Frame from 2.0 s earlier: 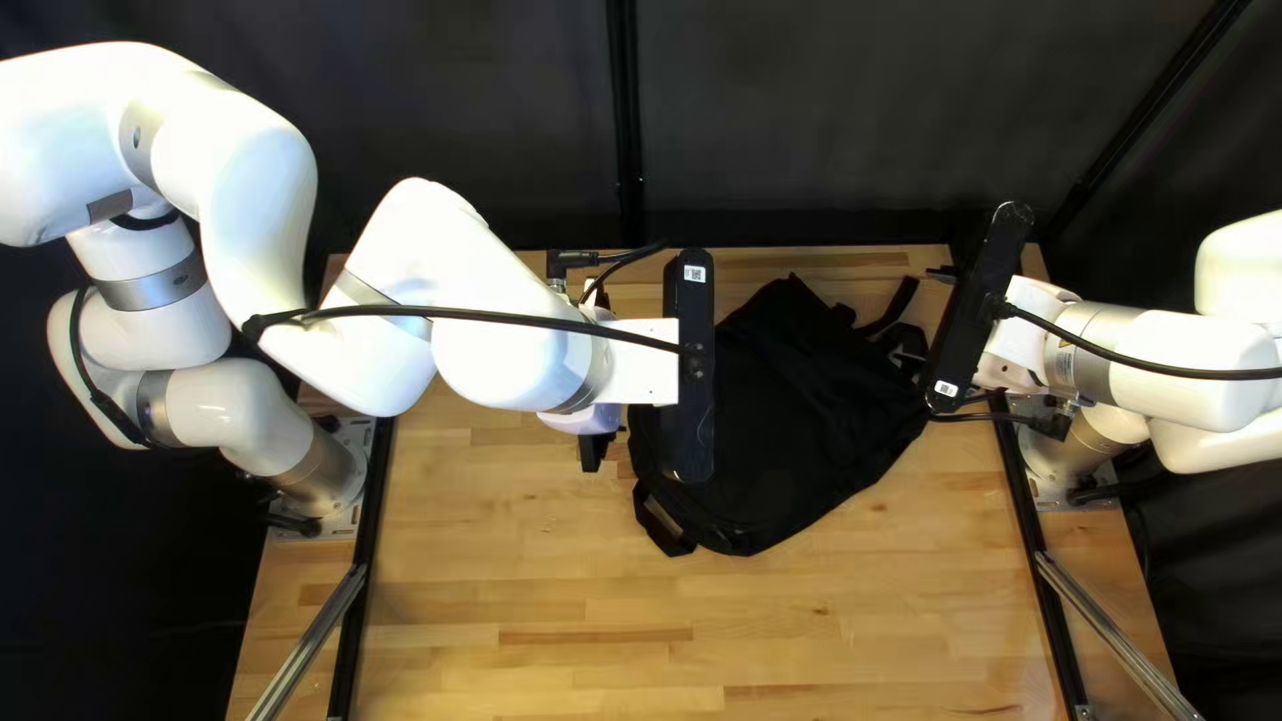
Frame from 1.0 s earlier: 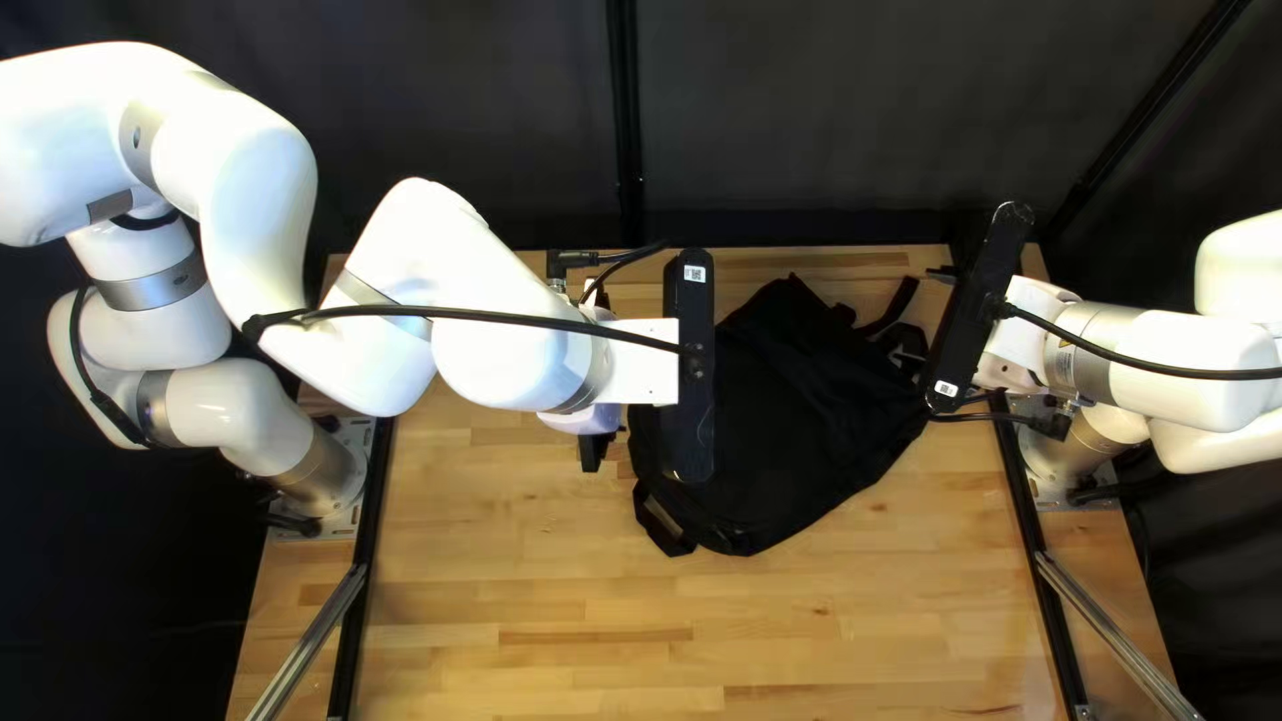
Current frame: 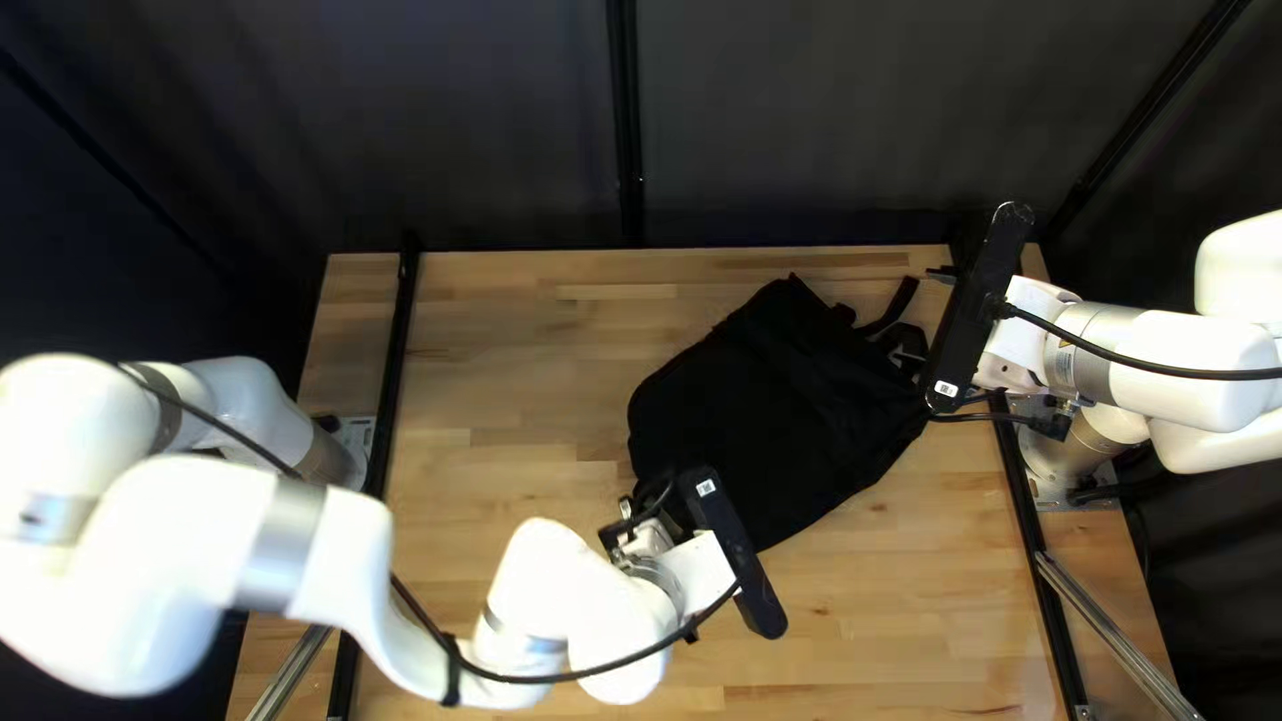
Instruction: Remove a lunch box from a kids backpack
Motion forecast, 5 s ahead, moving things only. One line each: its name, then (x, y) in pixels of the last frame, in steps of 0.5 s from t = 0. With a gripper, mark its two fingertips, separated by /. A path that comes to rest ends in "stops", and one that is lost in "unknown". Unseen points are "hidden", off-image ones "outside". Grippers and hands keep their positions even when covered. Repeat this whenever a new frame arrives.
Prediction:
robot's left gripper: (649, 514)/(681, 583) (664, 533)/(713, 587) (675, 541)/(726, 590) (702, 545)/(751, 593) (733, 556)/(737, 560) (731, 563)/(731, 563) (714, 561)/(714, 561) (703, 541)/(703, 541) (697, 535)/(697, 535) (689, 543)/(689, 543) (689, 547)/(689, 547)
robot's right gripper: (907, 352)/(937, 273) (907, 352)/(937, 273) (907, 352)/(937, 273) (907, 352)/(937, 273) (907, 352)/(937, 273) (907, 352)/(937, 273) (907, 352)/(937, 273) (907, 352)/(937, 273) (907, 352)/(937, 273) (894, 377)/(920, 300) (863, 493)/(868, 418)

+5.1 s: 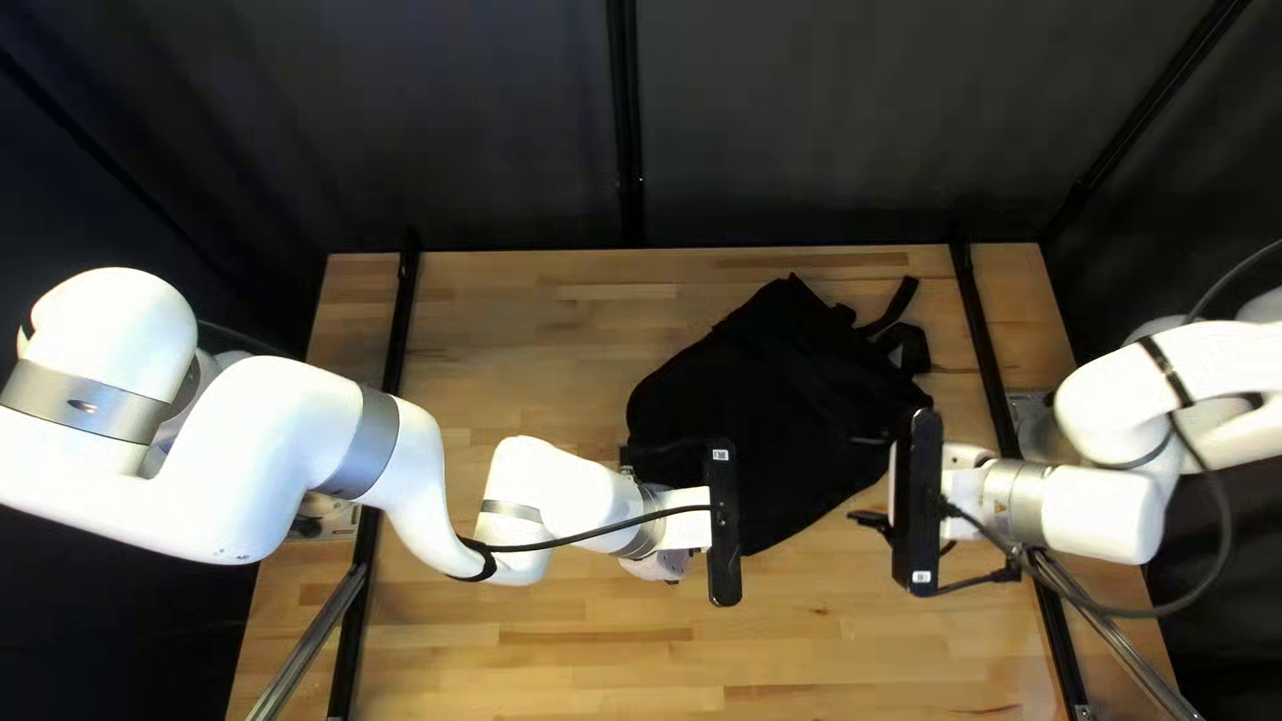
black backpack: (775, 417) (775, 417) (775, 417) (777, 419) (782, 425) (789, 431) (795, 433) (804, 426) (807, 401) stops
robot's left gripper: (690, 548)/(690, 548) (691, 550)/(691, 550) (690, 551)/(690, 551) (686, 540)/(686, 540) (669, 509)/(669, 509) (646, 490)/(646, 490) (626, 458)/(626, 458) (633, 444)/(633, 444) (651, 452)/(651, 452) (662, 461)/(662, 461) (662, 457)/(662, 457)
robot's right gripper: (857, 505)/(859, 431) (822, 540)/(813, 471) (775, 515)/(775, 514) (782, 516)/(782, 516) (789, 522)/(789, 522) (795, 527)/(795, 527) (802, 530)/(802, 530) (830, 516)/(830, 516) (850, 461)/(849, 457) (880, 456)/(854, 393) (843, 519)/(830, 446)

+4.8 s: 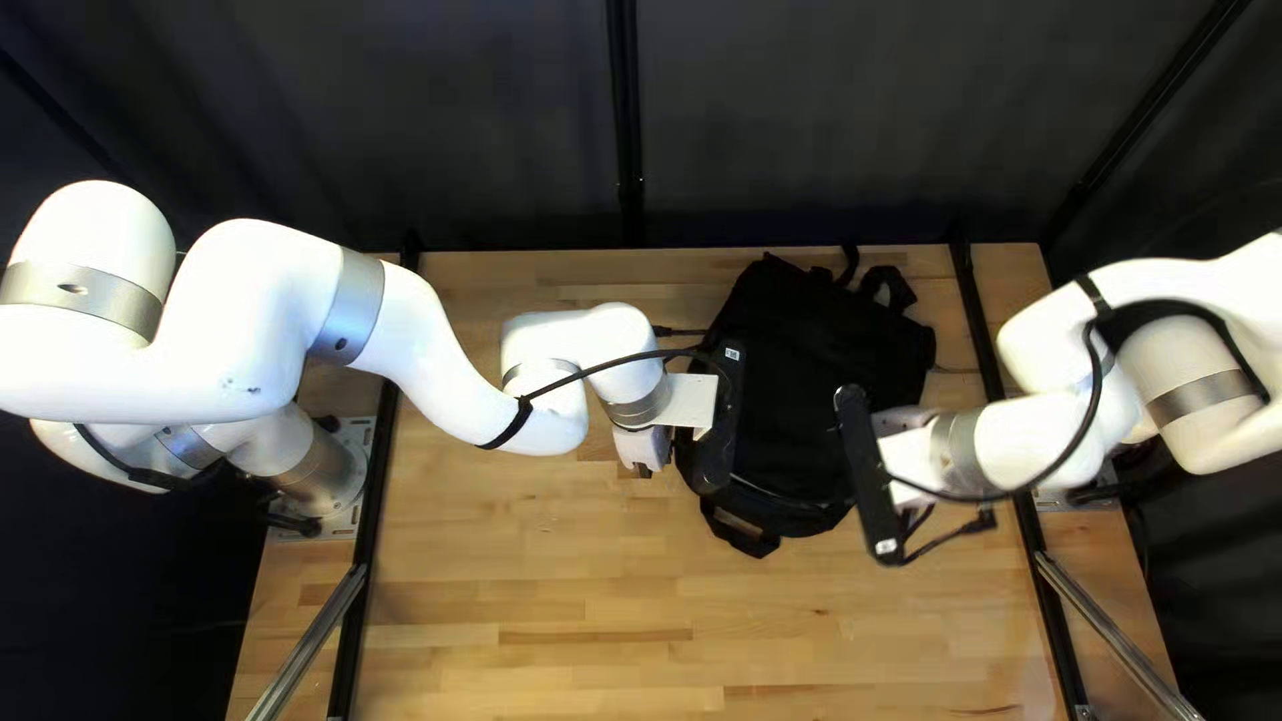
black backpack: (805, 395) (805, 395) (805, 395) (805, 395) (805, 395) (805, 395) (805, 398) (808, 413) (812, 431) (816, 447) (817, 452)
robot's left gripper: (663, 456)/(663, 456) (665, 457)/(665, 457) (666, 460)/(666, 460) (666, 462)/(666, 462) (668, 464)/(668, 464) (669, 465)/(669, 465) (672, 465)/(672, 465) (672, 462)/(672, 462) (679, 460)/(679, 460) (683, 452)/(683, 452) (696, 434)/(696, 434)
robot's right gripper: (855, 490)/(835, 420) (825, 544)/(818, 472) (790, 569)/(782, 499) (775, 532)/(775, 532) (776, 520)/(776, 520) (784, 551)/(774, 483) (767, 517)/(767, 517) (785, 533)/(785, 533) (815, 564)/(815, 564) (837, 584)/(837, 584) (847, 596)/(847, 596)

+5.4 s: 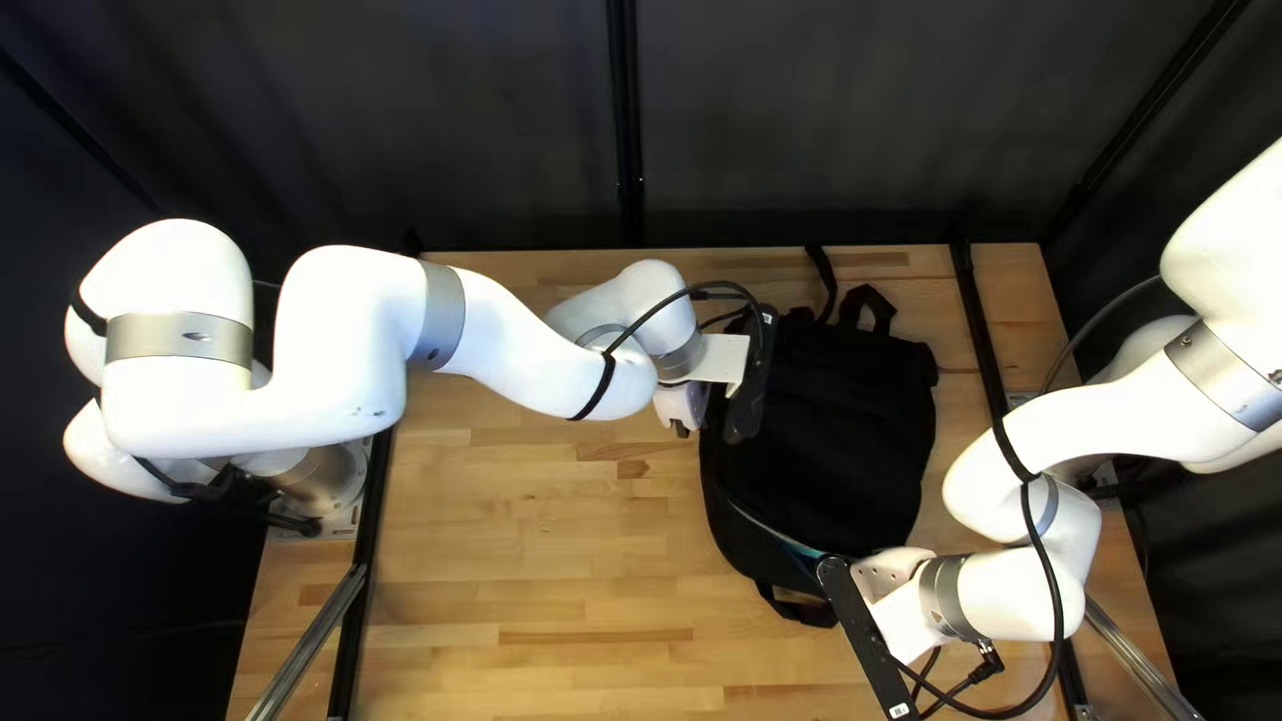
black backpack: (817, 453) (819, 453) (823, 453) (819, 438) (805, 422) (800, 418) (796, 414) stops
teal lunch box: (815, 483) (817, 483) hidden hidden hidden hidden hidden hidden hidden hidden (761, 429)
robot's left gripper: (702, 422)/(702, 422) (710, 409)/(710, 409) (711, 365)/(701, 423) (651, 390)/(640, 457) (585, 433)/(573, 508) (565, 462)/(553, 546) stops
robot's right gripper: (843, 595)/(843, 595) (842, 593)/(842, 593) (840, 587)/(840, 587) (818, 555)/(818, 555) (770, 516)/(770, 516) (761, 525)/(753, 452) (786, 525)/(783, 454) (813, 512)/(806, 444) (808, 521)/(796, 454) (795, 482)/(795, 479) (792, 474)/(792, 470)

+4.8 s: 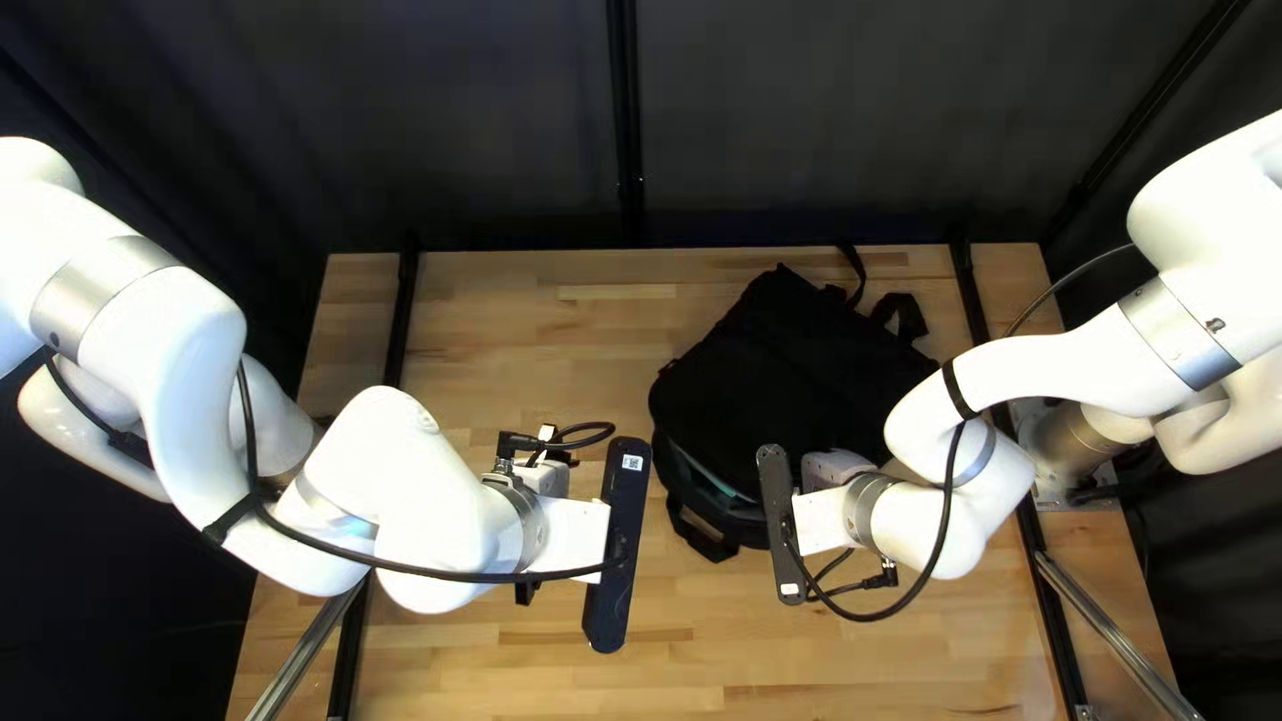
robot's left gripper: (564, 463)/(553, 547) (564, 463)/(553, 547) (564, 463)/(553, 547) (564, 463)/(553, 547) (564, 463)/(553, 547) (564, 463)/(553, 547) (564, 463)/(553, 547) (564, 463)/(553, 547) (564, 463)/(553, 547) (565, 462)/(553, 546) (675, 440)/(657, 516)
robot's right gripper: (794, 481)/(794, 478) (793, 450)/(793, 450) (798, 409)/(798, 409) (807, 394)/(807, 394) (806, 392)/(806, 392) (818, 360)/(818, 360) (834, 331)/(834, 331) (843, 328)/(843, 328) (844, 331)/(844, 331) (844, 331)/(844, 331) (853, 336)/(853, 336)

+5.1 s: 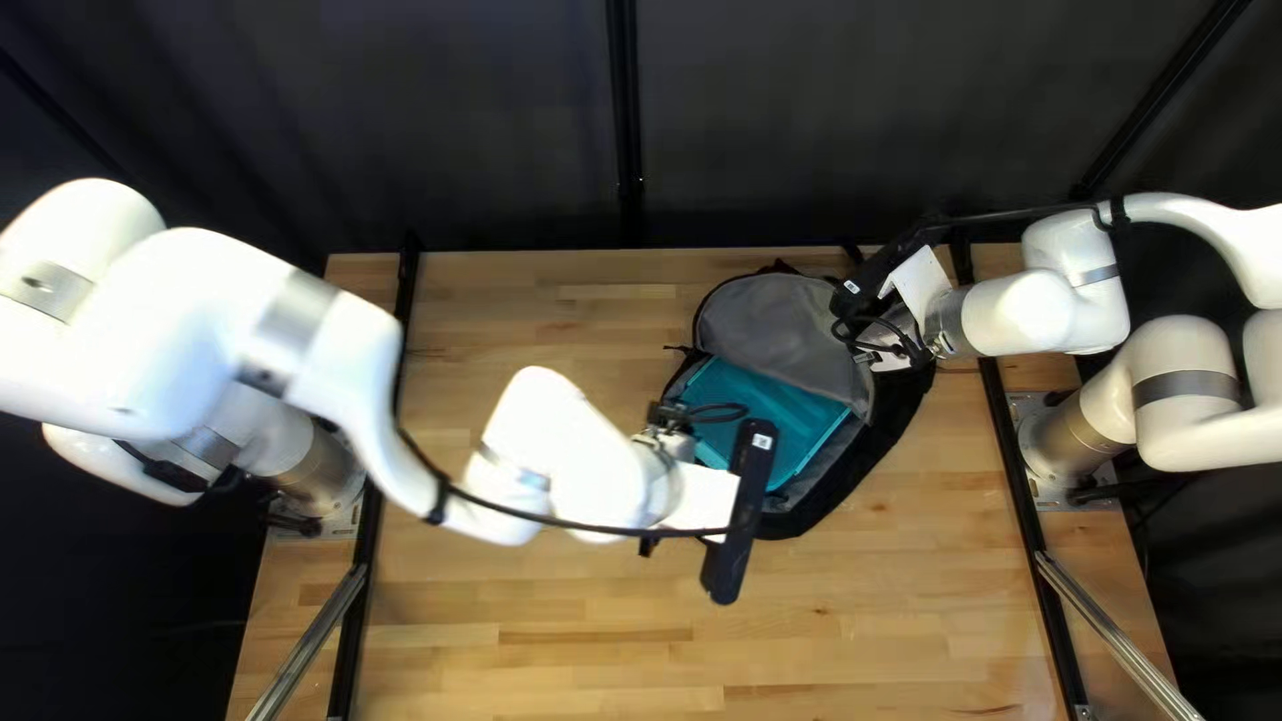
robot's left gripper: (687, 439)/(668, 512) (710, 468)/(693, 535) (716, 489)/(701, 555) (701, 505)/(686, 570) (696, 502)/(680, 567) (709, 484)/(686, 552) (694, 495)/(675, 560) (684, 501)/(667, 565) (691, 487)/(674, 554) (694, 473)/(673, 543) (702, 473)/(677, 541)

